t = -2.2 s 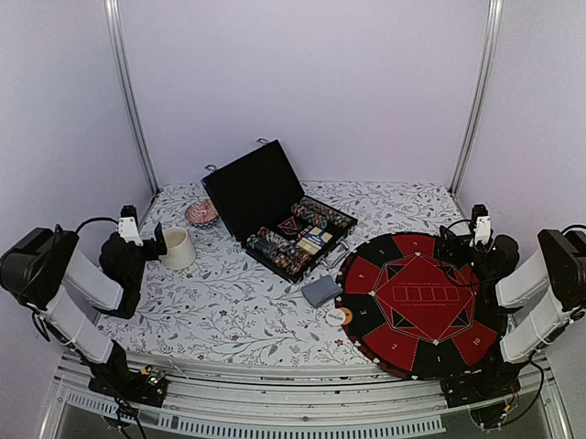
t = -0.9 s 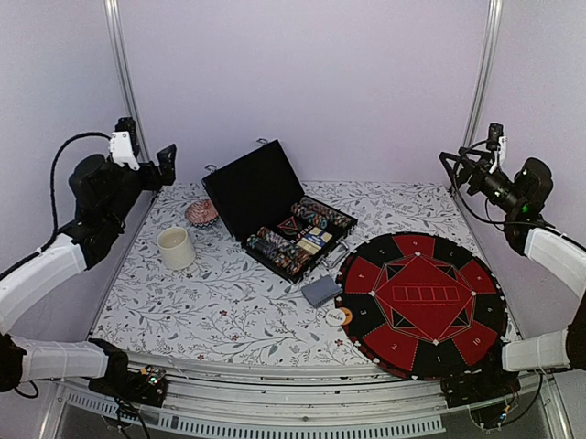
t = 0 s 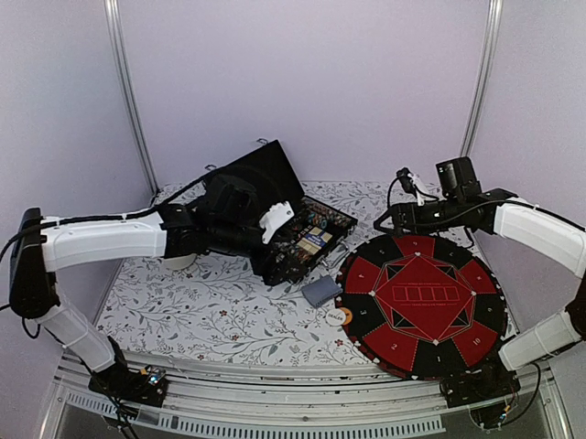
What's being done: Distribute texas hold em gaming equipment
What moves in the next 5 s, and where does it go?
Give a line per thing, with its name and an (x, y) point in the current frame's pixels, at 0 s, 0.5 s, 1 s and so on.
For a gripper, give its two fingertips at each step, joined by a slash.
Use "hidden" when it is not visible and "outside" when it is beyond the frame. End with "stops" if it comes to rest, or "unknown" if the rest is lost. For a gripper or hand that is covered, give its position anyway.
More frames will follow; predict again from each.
white dealer button: (335, 317) (335, 317) (335, 317) hidden hidden hidden hidden hidden hidden hidden (422, 240)
robot's left gripper: (293, 240)/(308, 273) (304, 253)/(320, 283) (276, 246)/(296, 271) (262, 238)/(285, 261) (263, 237)/(285, 260) (262, 237)/(283, 261) (261, 236)/(282, 260) (262, 237)/(282, 261) (261, 236)/(282, 260) stops
robot's right gripper: (375, 225)/(398, 224) (368, 242)/(392, 242) (327, 306)/(348, 287) (326, 325)/(343, 305) (329, 323)/(346, 304) (328, 322)/(341, 307) (328, 321)/(340, 308) (325, 317)/(337, 304) (382, 237)/(398, 233) (420, 232)/(433, 232) (416, 237)/(430, 236)

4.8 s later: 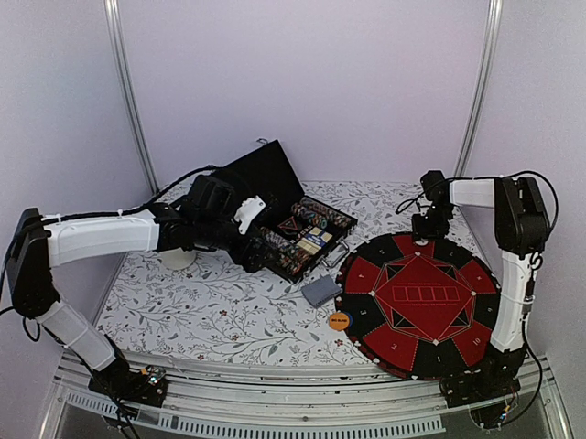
orange big blind button: (339, 321) (339, 321) (339, 321) (339, 321) (339, 321) hidden hidden hidden hidden (317, 261) (309, 255)
robot's left gripper: (259, 234)/(279, 258) (258, 233)/(278, 257) (257, 233)/(277, 257) (257, 232)/(277, 256) (254, 224)/(275, 249) (254, 226)/(275, 250) (254, 227)/(275, 251) (254, 227)/(275, 251) (254, 228)/(274, 252) (275, 241)/(287, 252) (294, 238)/(300, 244)
robot's right gripper: (416, 239)/(430, 238) (419, 236)/(432, 236) (421, 239)/(434, 238) (413, 240)/(441, 238) (348, 270)/(373, 253) (330, 326)/(350, 303) (333, 328)/(345, 310) (330, 322)/(341, 308) (327, 318)/(338, 304) (317, 282)/(329, 265) (305, 251)/(317, 232)

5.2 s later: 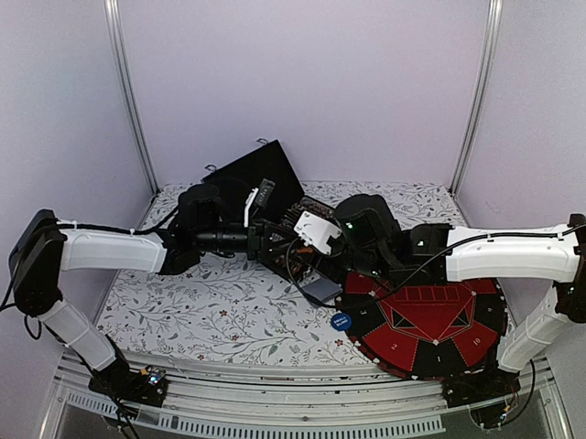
orange big blind button: (306, 253) (294, 238) (280, 225) (264, 221) (259, 219) (251, 214) (245, 212) (242, 211) (241, 211) (241, 212) (253, 213)
blue small blind button: (341, 321) (341, 321) (341, 321) hidden hidden hidden hidden (469, 262) (477, 267) (476, 262) (474, 262)
robot's left gripper: (296, 237)/(302, 242) (305, 245)/(305, 245) (273, 223)/(273, 223) (262, 223)/(263, 223) (256, 220)/(257, 220) (249, 215)/(250, 215) (243, 212)/(244, 212) (241, 212)/(242, 213) (239, 211)/(240, 212) (239, 213)/(240, 213) (254, 217)/(255, 217)
robot's right gripper: (301, 253)/(312, 233) (301, 251)/(312, 231) (316, 294)/(343, 264) (330, 338)/(358, 314) (333, 327)/(350, 313) (337, 327)/(351, 315) (388, 281)/(404, 276) (465, 258)/(480, 261) (472, 263)/(486, 266) (467, 258)/(489, 263) (387, 197)/(415, 192)

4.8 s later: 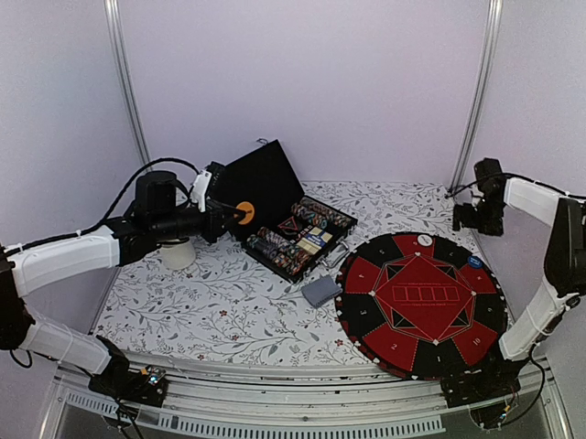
orange big blind button: (244, 212) (270, 214) (272, 214) (286, 226) (344, 279) (352, 320) (352, 332) stops
robot's left gripper: (243, 214)/(244, 214) (269, 215)/(269, 216) (271, 215)/(271, 216) (272, 216)/(272, 220) (255, 203)/(274, 222) (253, 205)/(274, 224) (252, 206)/(274, 224) (243, 198)/(269, 214) (277, 237)/(300, 259) (281, 253)/(295, 268) (280, 252)/(292, 264)
robot's right gripper: (453, 228)/(484, 232) (289, 216)/(295, 202) (282, 215)/(282, 209) (282, 215)/(282, 214) (351, 286)/(352, 286) (358, 323)/(358, 323) (357, 323)/(365, 324) (366, 259)/(392, 251) (370, 251)/(398, 240) (362, 259)/(389, 247) (363, 264)/(388, 251)

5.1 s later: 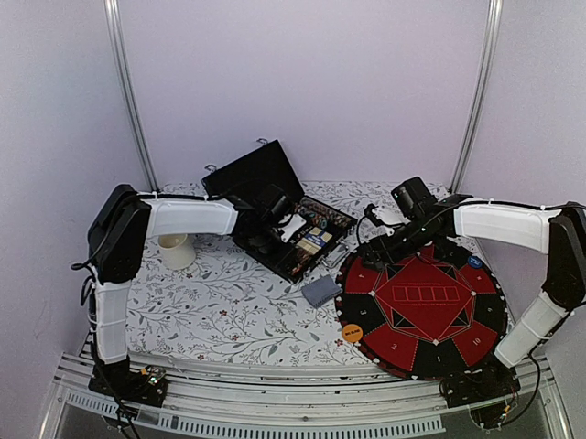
robot's left gripper: (279, 251)/(291, 263) (277, 246)/(290, 259) (290, 244)/(304, 260) (289, 255)/(300, 268) (286, 254)/(296, 267) (286, 254)/(297, 270) (286, 251)/(299, 271) (291, 255)/(301, 270) (283, 253)/(294, 269) (279, 251)/(290, 267) (276, 242)/(287, 254)

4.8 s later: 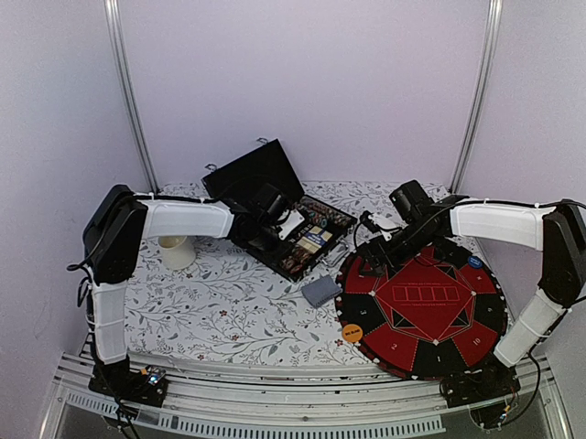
robot's left gripper: (277, 243)/(288, 255) (276, 242)/(287, 253) (275, 233)/(288, 247) (293, 244)/(308, 271) (288, 252)/(301, 274) (285, 245)/(299, 265) (283, 244)/(296, 263) (275, 238)/(289, 256) (270, 245)/(283, 264) (274, 240)/(288, 260) (282, 237)/(300, 262)
robot's right gripper: (360, 271)/(383, 259) (359, 272)/(382, 259) (333, 253)/(351, 244) (334, 257)/(353, 248) (337, 262)/(356, 252) (337, 261)/(356, 252) (339, 261)/(359, 251) stops

